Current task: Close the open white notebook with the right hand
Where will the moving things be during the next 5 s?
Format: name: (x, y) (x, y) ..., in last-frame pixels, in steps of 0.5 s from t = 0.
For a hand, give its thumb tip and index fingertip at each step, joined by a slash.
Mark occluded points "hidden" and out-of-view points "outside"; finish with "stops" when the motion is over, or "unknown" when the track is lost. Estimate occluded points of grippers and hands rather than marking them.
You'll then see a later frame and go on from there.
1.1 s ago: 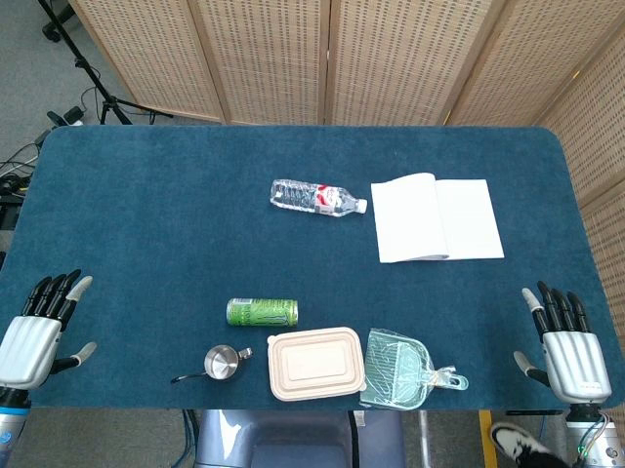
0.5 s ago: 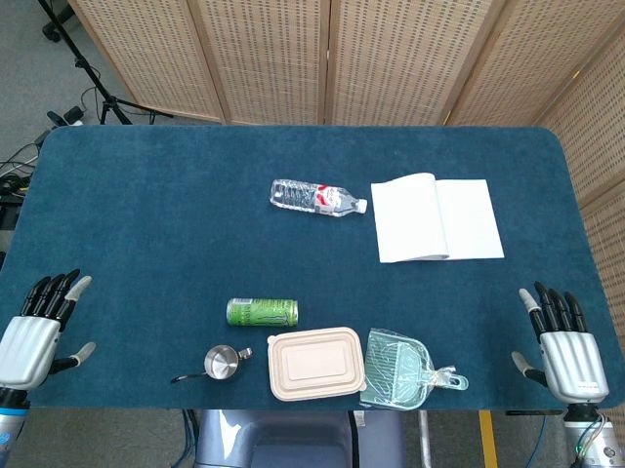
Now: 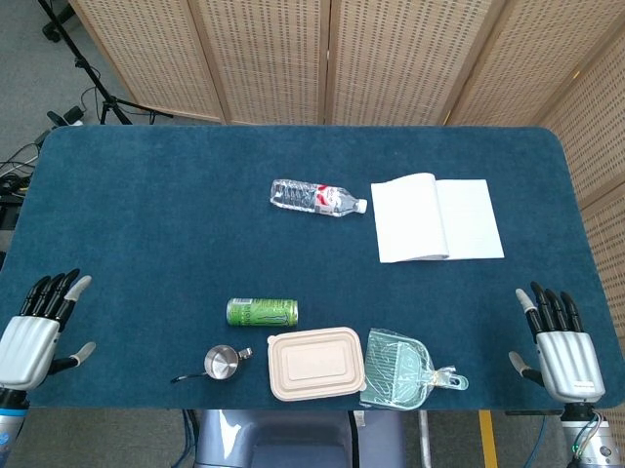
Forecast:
white notebook: (436, 218) (436, 218) (436, 218) (436, 218) (436, 218) (436, 218) (436, 218) (436, 218) (436, 218) (439, 214) (446, 207)
left robot hand: (93, 344)/(89, 278) (94, 345)/(91, 278) (96, 345)/(94, 278) (98, 346)/(97, 279) (100, 346)/(101, 280) (103, 347)/(105, 281) (106, 349)/(109, 283) (108, 349)/(112, 284) (110, 351)/(115, 286) (113, 354)/(118, 288) (115, 355)/(121, 290)
right robot hand: (511, 353)/(519, 290) (474, 336)/(478, 274) (438, 314)/(439, 254) (413, 300)/(413, 242) (403, 284)/(403, 229) (404, 273)/(406, 219) (408, 266)/(411, 213) (407, 263)/(411, 212) (407, 263)/(411, 209) (411, 256)/(418, 205) (420, 246)/(433, 199)

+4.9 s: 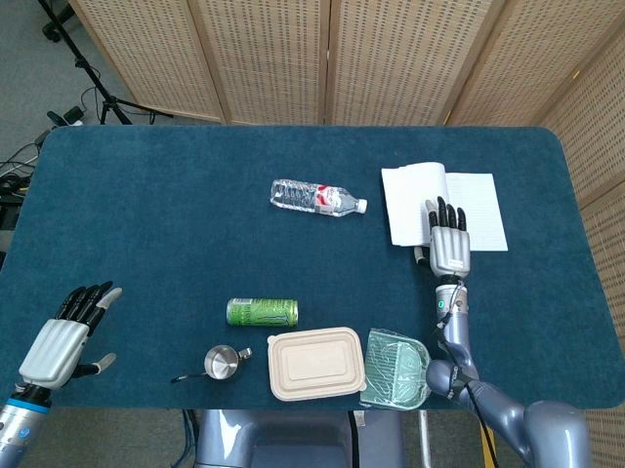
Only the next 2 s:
white notebook: (443, 209) (454, 203) (472, 201) (472, 207) (473, 208)
right robot hand: (417, 248)/(428, 201) (432, 237)/(452, 193) (453, 238)/(484, 177) (467, 228)/(497, 180) (479, 246)/(498, 196)

